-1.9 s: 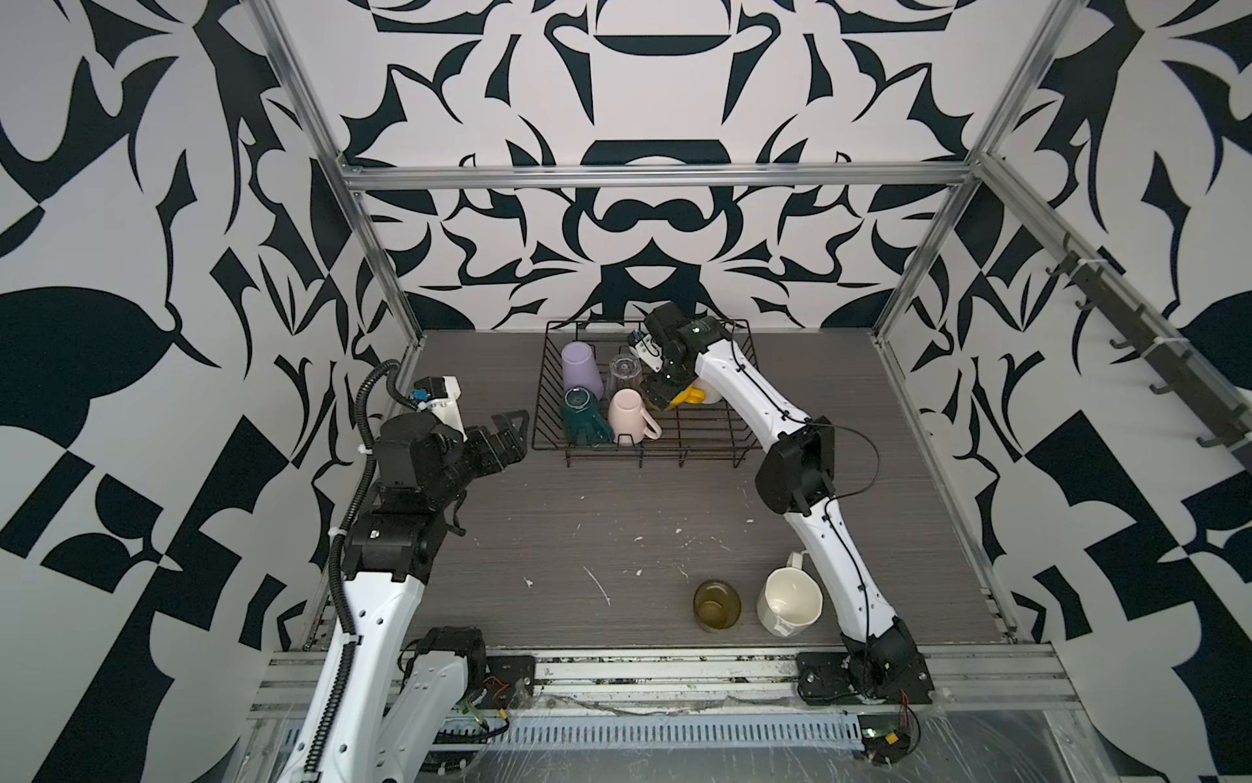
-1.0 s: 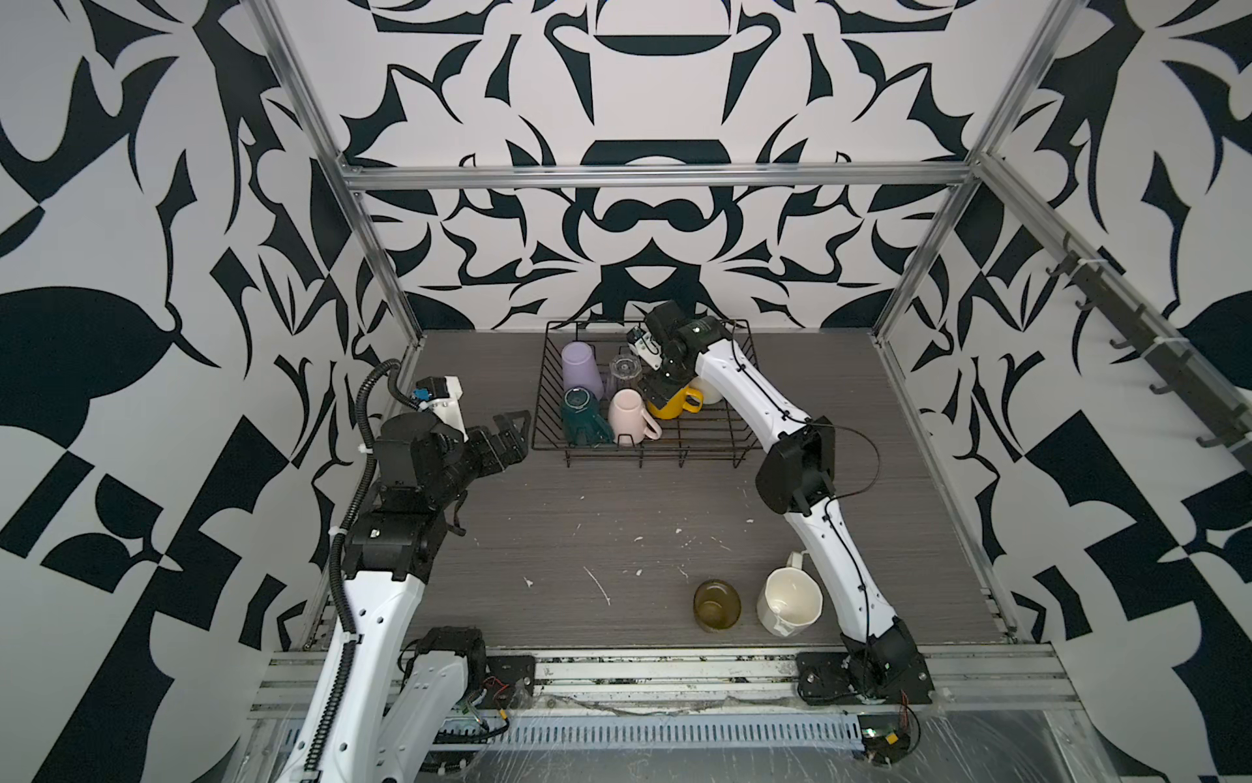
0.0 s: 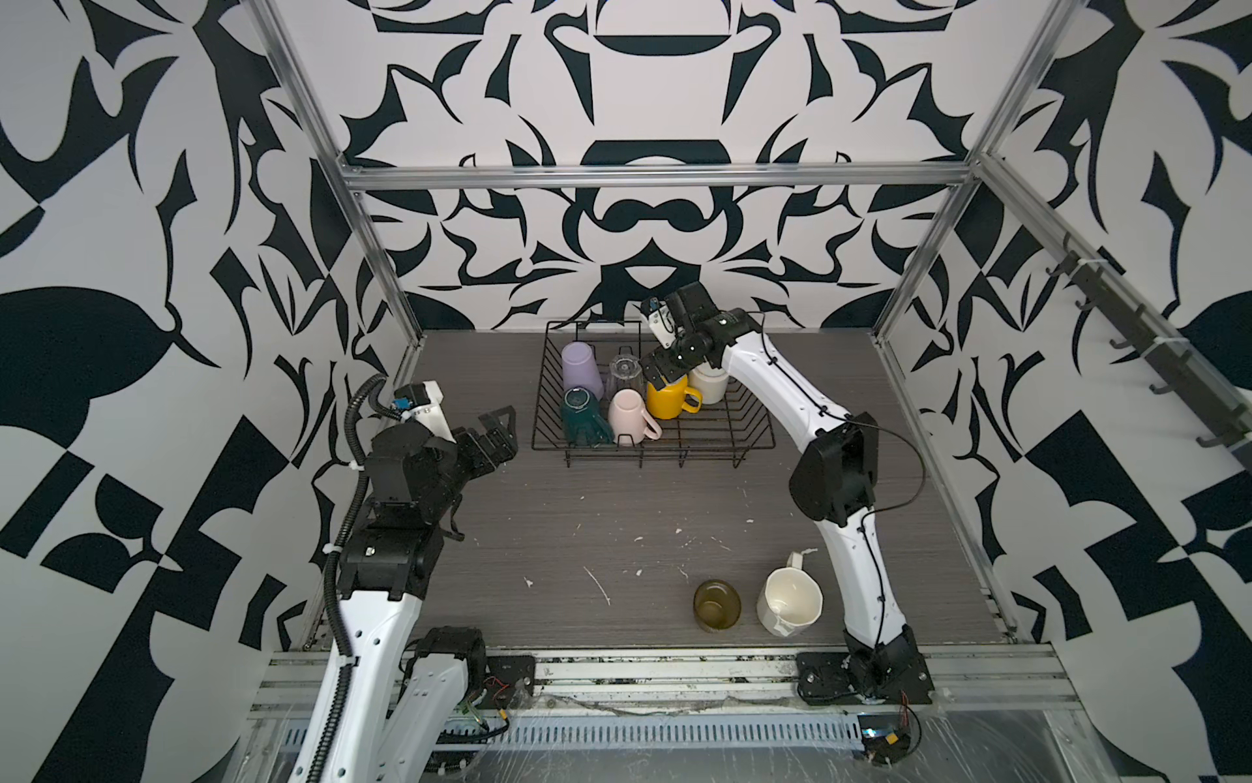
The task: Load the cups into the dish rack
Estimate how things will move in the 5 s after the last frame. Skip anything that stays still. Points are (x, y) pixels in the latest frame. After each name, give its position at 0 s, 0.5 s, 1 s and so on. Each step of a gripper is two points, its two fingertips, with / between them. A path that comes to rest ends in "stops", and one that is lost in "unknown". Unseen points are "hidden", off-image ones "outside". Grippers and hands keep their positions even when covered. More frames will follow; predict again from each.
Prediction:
left gripper: (511, 407)/(516, 435) (555, 409)/(558, 437) (609, 423)/(607, 449) (699, 482)/(690, 502) (766, 534)/(751, 552) (791, 567)/(773, 585) (799, 580)/(780, 597) (802, 585)/(782, 603) (799, 582)/(782, 598) (793, 584)/(782, 595) (788, 584)/(778, 594)
right gripper: (646, 370)/(663, 386) (694, 371)/(703, 392) (738, 374)/(740, 399) (761, 382)/(763, 408) (776, 392)/(779, 419) (793, 403)/(796, 431) (817, 412)/(819, 439) (826, 419)/(827, 446) stops

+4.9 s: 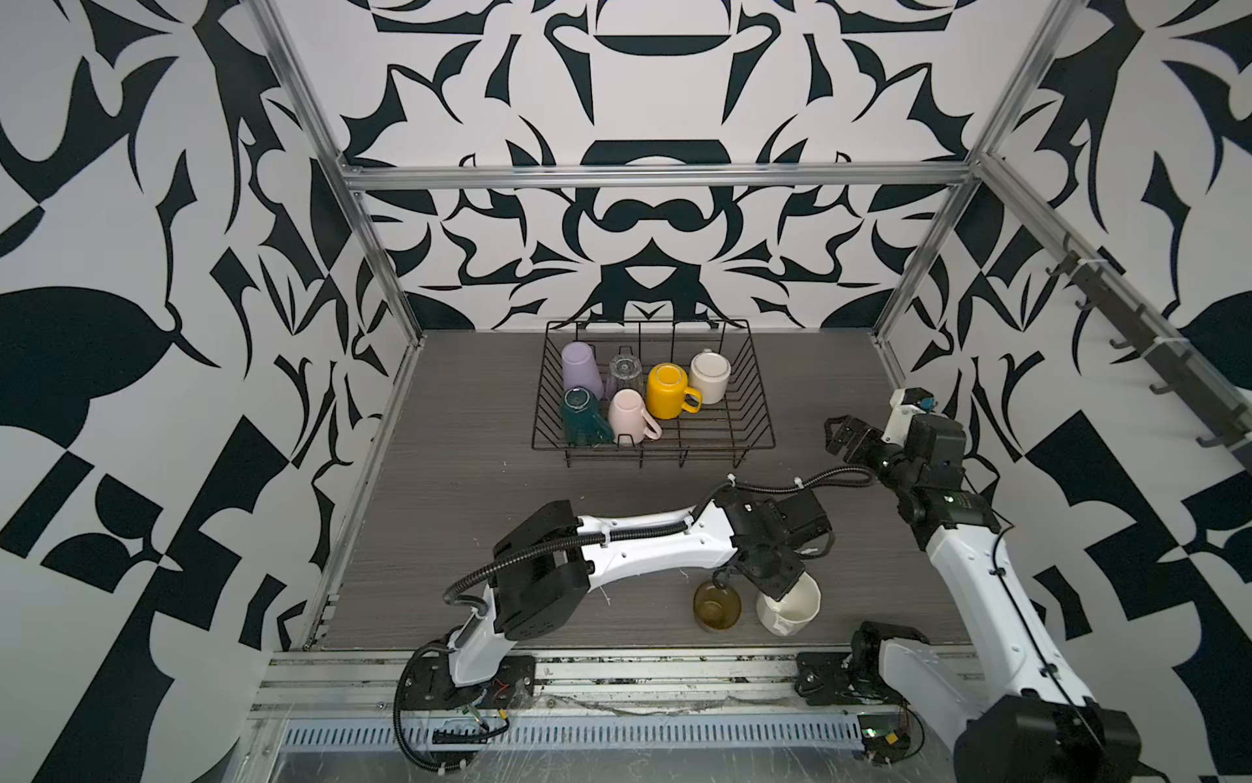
large white mug with lettering: (788, 599) (780, 587) (712, 489) (692, 472) (671, 455) (660, 445) (655, 440) (651, 436) (645, 433) stops
left gripper: (790, 585)/(780, 595) (779, 577)/(769, 589) (700, 484)/(694, 499) (673, 466)/(668, 480) (645, 449)/(642, 462) (632, 441)/(630, 452) (628, 438)/(626, 450) (625, 435)/(623, 447) (619, 433)/(619, 445) stops
right gripper: (826, 421)/(827, 448) (827, 419)/(827, 446) (820, 415)/(822, 442) (764, 408)/(767, 435) (709, 402)/(712, 428) (678, 408)/(686, 431) (664, 422)/(677, 442) (650, 436)/(669, 452) (644, 438)/(664, 454) (642, 438)/(662, 453) (634, 444)/(651, 452)

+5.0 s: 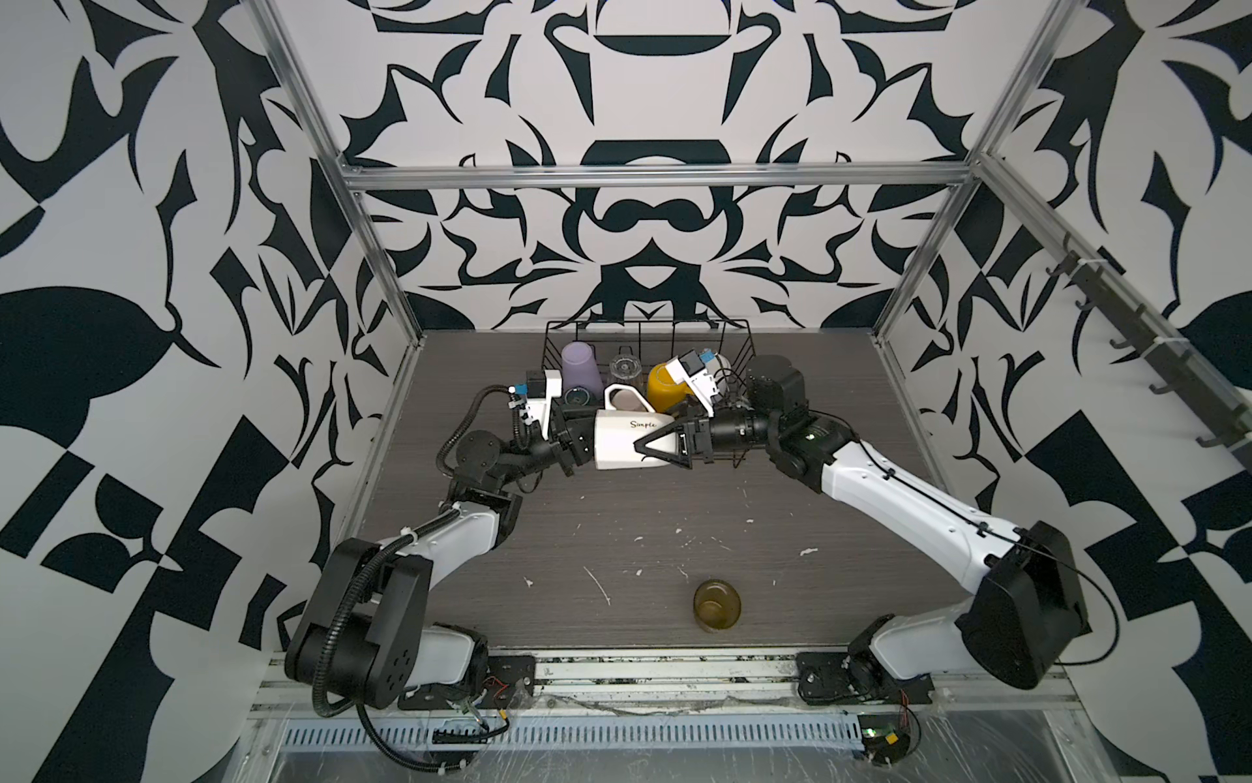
large white mug with lettering: (636, 435) (634, 431) (634, 425) (634, 427) (636, 422) (648, 416) (690, 401) (713, 393) (728, 393) (733, 399) (733, 406)
left gripper: (610, 433)/(610, 446) (606, 419)/(606, 446) (606, 407)/(606, 442) (606, 403)/(608, 440) (606, 399)/(608, 438) (603, 400)/(609, 432) (576, 405)/(586, 428) (558, 397)/(569, 425) (545, 394)/(557, 425) (538, 392)/(550, 423) (536, 390)/(548, 422)
right gripper: (634, 444)/(651, 452) (632, 438)/(648, 446) (634, 435)/(646, 440) (634, 435)/(646, 440) (636, 428)/(648, 436) (646, 423)/(658, 431) (686, 405)/(696, 411) (704, 395)/(714, 404) (715, 395)/(730, 407) (714, 399)/(739, 407) (713, 405)/(740, 411)

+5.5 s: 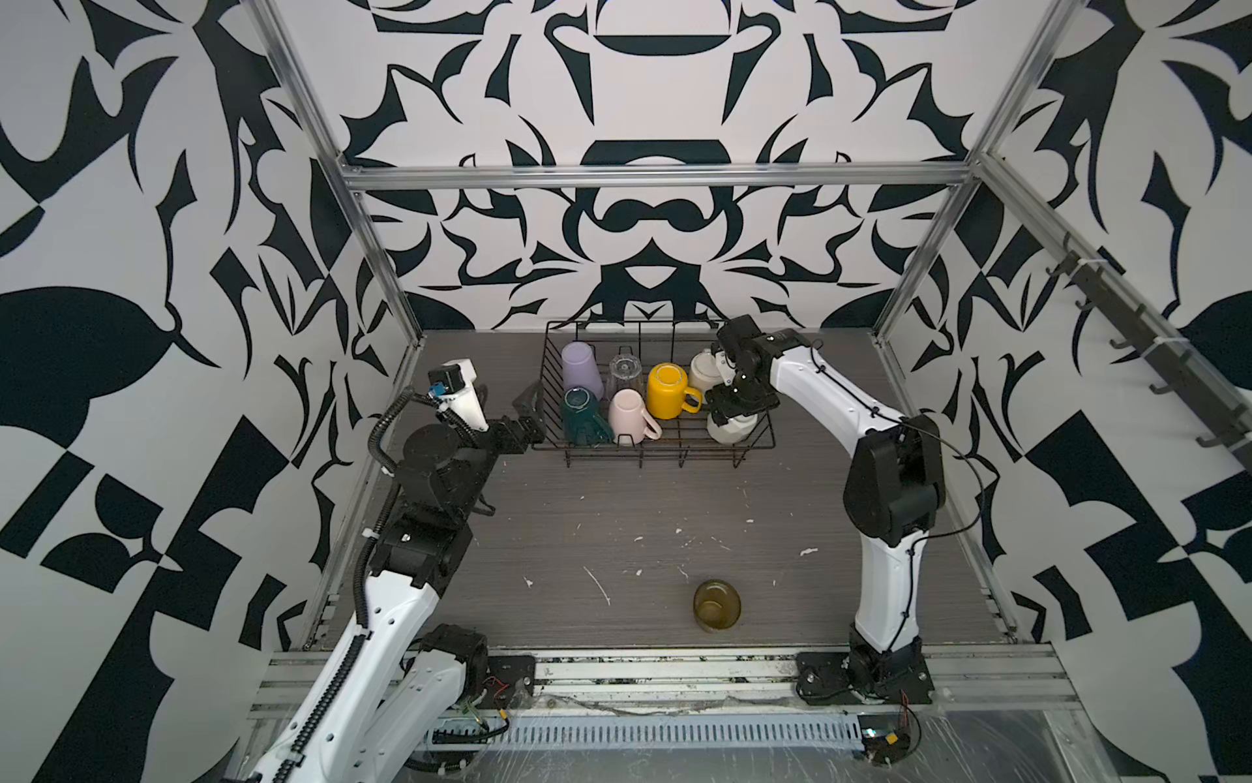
amber glass cup: (716, 605) (716, 605) (716, 605) (716, 605) (716, 605) (716, 605) (716, 605) (716, 605) (715, 604) (714, 603) (655, 521)
left gripper: (534, 388)/(546, 421) (530, 388)/(542, 421) (528, 395)/(540, 429) (542, 405)/(550, 437) (640, 485)/(634, 512) (708, 576)/(692, 599) (726, 603)/(706, 624) (724, 605)/(706, 624) (717, 607)/(705, 623) (712, 607)/(702, 621) (645, 527)/(640, 542)
right gripper: (712, 411)/(741, 415) (710, 411)/(743, 415) (704, 407)/(743, 407) (706, 397)/(739, 399) (744, 397)/(756, 416) (749, 409)/(753, 437) (753, 429)/(757, 454) (759, 437)/(763, 462) (759, 437)/(763, 462) (759, 437)/(763, 462) (748, 422)/(755, 451)

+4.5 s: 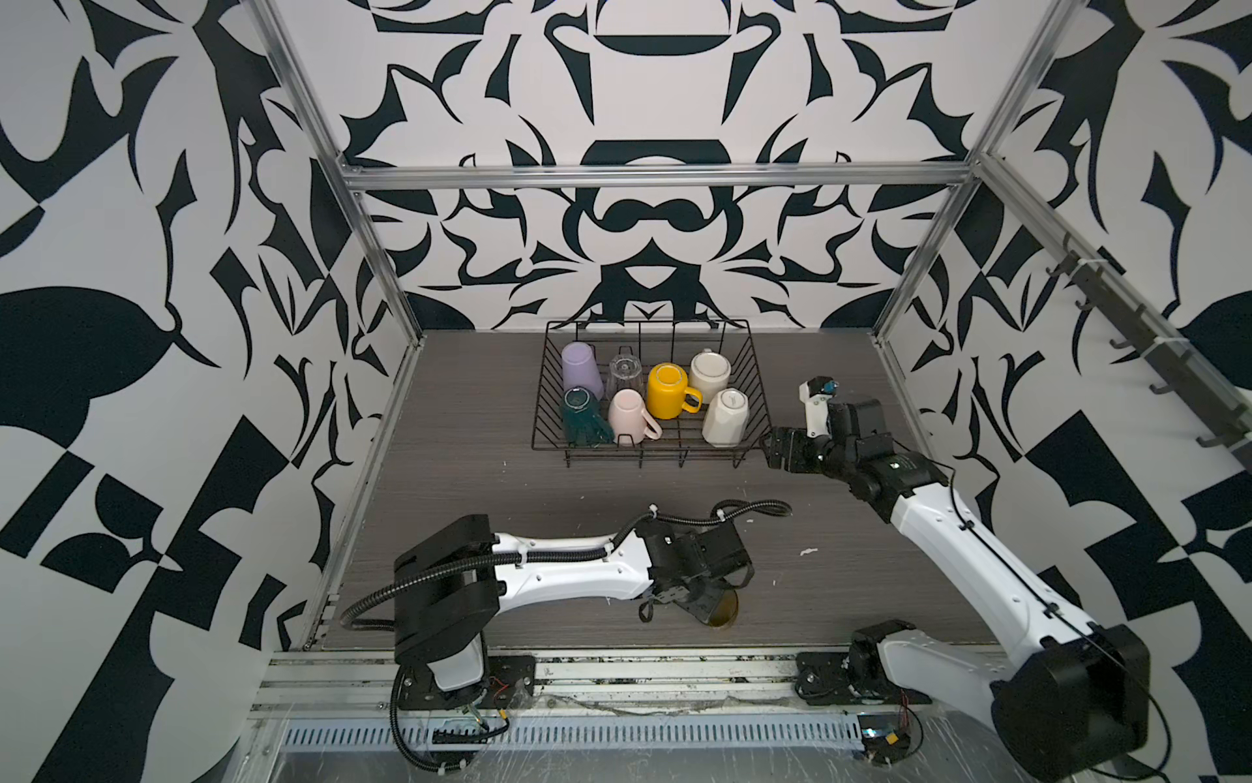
amber glass cup: (714, 603) (655, 521) (611, 454) (623, 443) (629, 440) (630, 440) (630, 440) (627, 438) (624, 435) (628, 430) (666, 410)
left gripper: (712, 607)/(702, 621) (645, 527)/(640, 542) (593, 460)/(593, 476) (604, 442)/(604, 458) (610, 436)/(610, 452) (610, 437)/(610, 452) (610, 437)/(610, 452) (608, 435)/(608, 451) (606, 432)/(606, 451) (611, 429)/(611, 454) (589, 428)/(594, 455)
right gripper: (759, 437)/(763, 462) (748, 422)/(755, 451) (729, 412)/(738, 443) (679, 417)/(683, 447) (645, 422)/(642, 454) (627, 428)/(620, 461) (624, 430)/(615, 462) (623, 429)/(614, 458) (620, 426)/(613, 453) (623, 420)/(619, 444) (655, 404)/(654, 426)

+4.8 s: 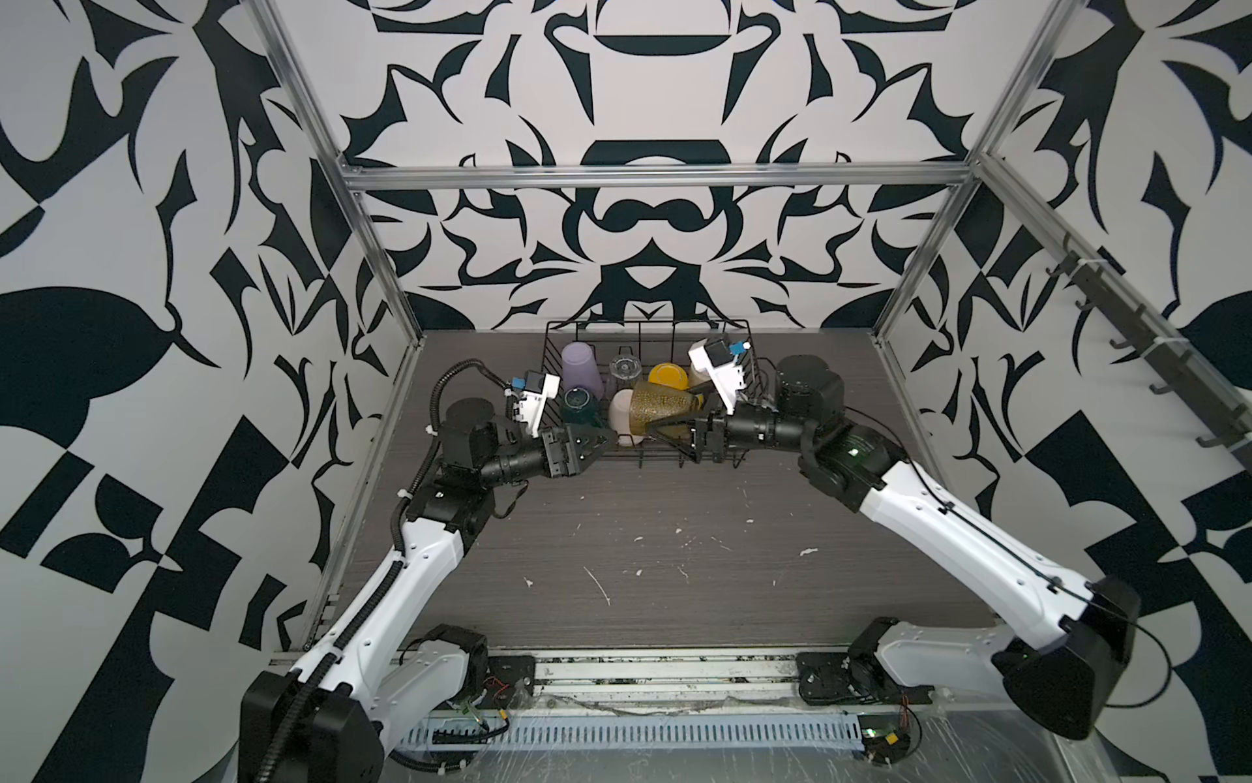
amber glass cup: (661, 411) (674, 408) (685, 405) (685, 408) stops
left gripper: (612, 431)/(614, 454) (554, 424)/(563, 456) (503, 419)/(518, 458) (504, 420)/(518, 459) (505, 421)/(518, 460) (506, 421)/(519, 460) (507, 421)/(520, 460) (507, 421)/(520, 460) (507, 421)/(521, 460) (508, 421)/(522, 460) (518, 417)/(531, 454)
right gripper: (651, 403)/(646, 427) (660, 405)/(668, 426) (667, 406)/(687, 423) (664, 405)/(687, 420) (662, 409)/(685, 425) stops

